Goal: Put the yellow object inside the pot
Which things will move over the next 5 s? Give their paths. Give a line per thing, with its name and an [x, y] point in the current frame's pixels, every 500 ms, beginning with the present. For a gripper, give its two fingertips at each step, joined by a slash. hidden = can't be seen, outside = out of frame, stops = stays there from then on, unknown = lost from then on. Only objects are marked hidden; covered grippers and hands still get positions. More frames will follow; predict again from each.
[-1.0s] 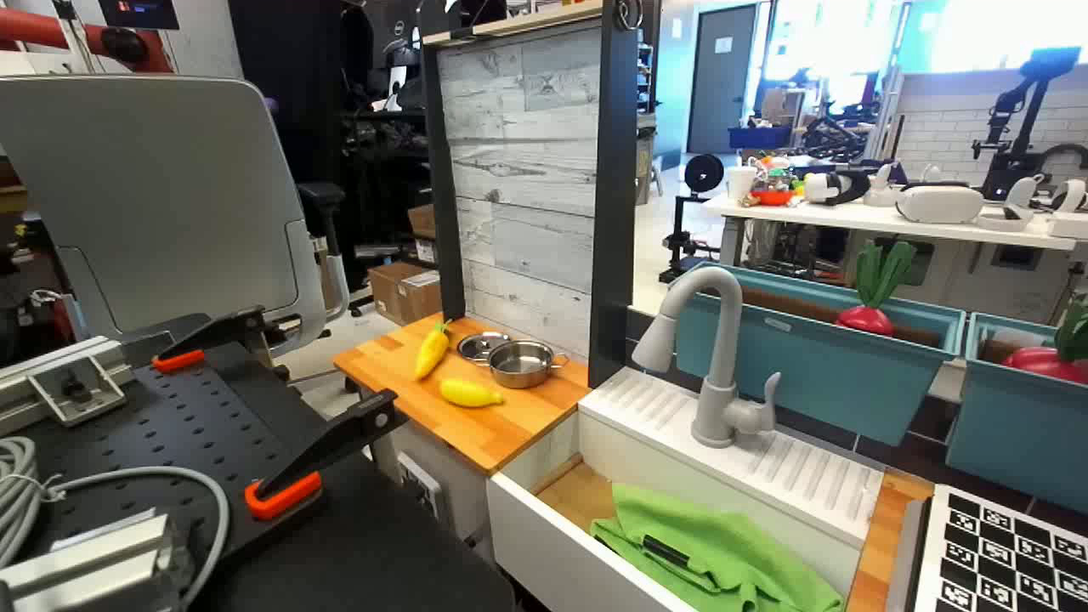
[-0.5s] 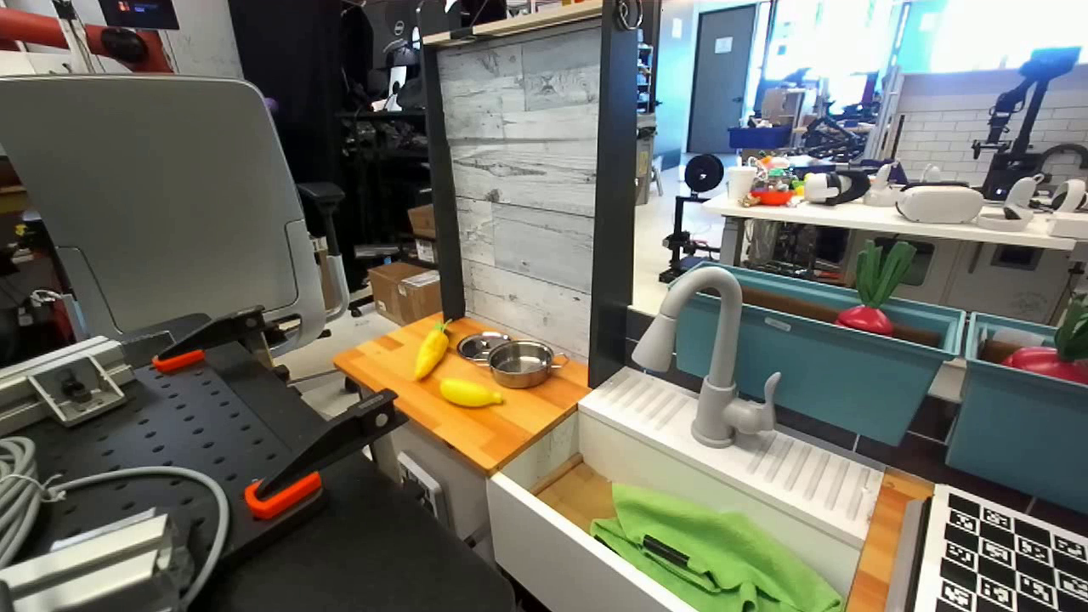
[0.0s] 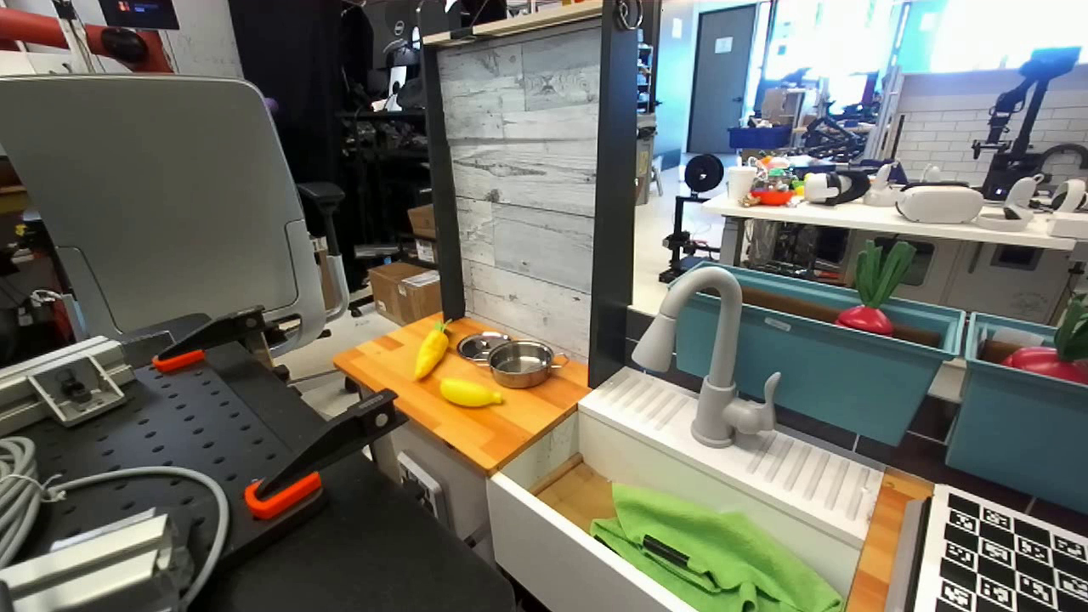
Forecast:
yellow plush carrot with green leaves: [432, 350] [432, 350] [432, 350] [432, 350] [432, 350] [429, 351] [423, 350] [419, 345] [434, 328] [466, 305] [495, 317]
gripper: outside [247, 63]/[210, 75] [343, 159]/[306, 164] [395, 249]/[361, 246] [415, 314]/[384, 310] [432, 346]/[401, 337] [439, 356]/[419, 350] [434, 349]/[429, 348] [434, 334]/[430, 332] [480, 311]/[476, 309] [510, 323]/[507, 320]

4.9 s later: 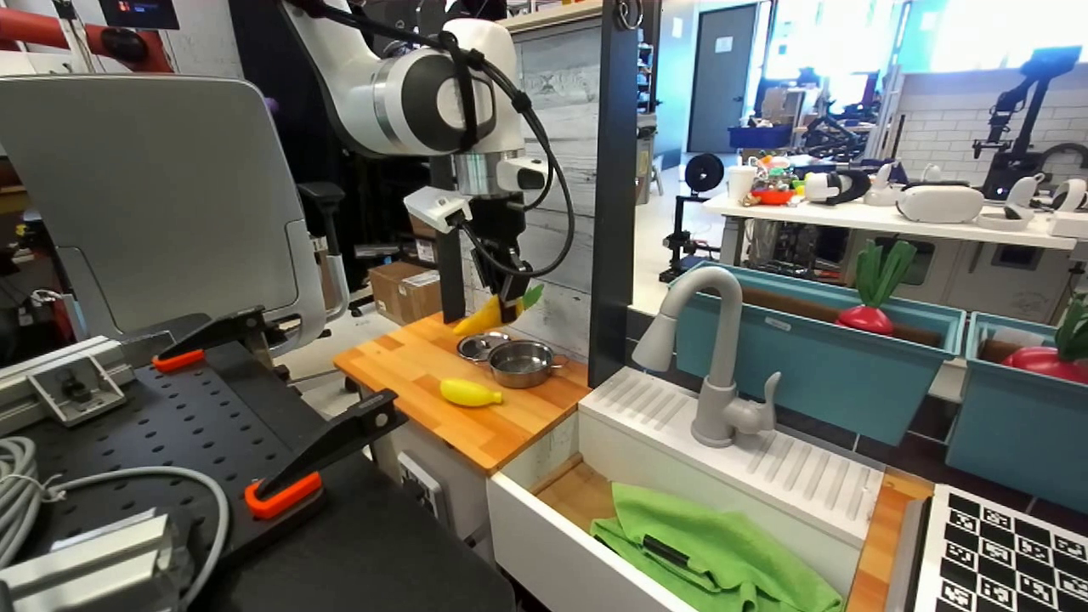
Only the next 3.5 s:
yellow plush carrot with green leaves: [495, 313] [498, 341] [503, 345] [509, 346] [514, 347] [520, 349] [526, 352] [530, 354]
gripper: [508, 321]/[505, 318] [513, 348]/[510, 345] [528, 361]/[525, 357] [531, 367]/[521, 355] [530, 368]/[510, 344] [526, 345]/[504, 321] [518, 328]/[499, 308] [510, 327]/[485, 305]

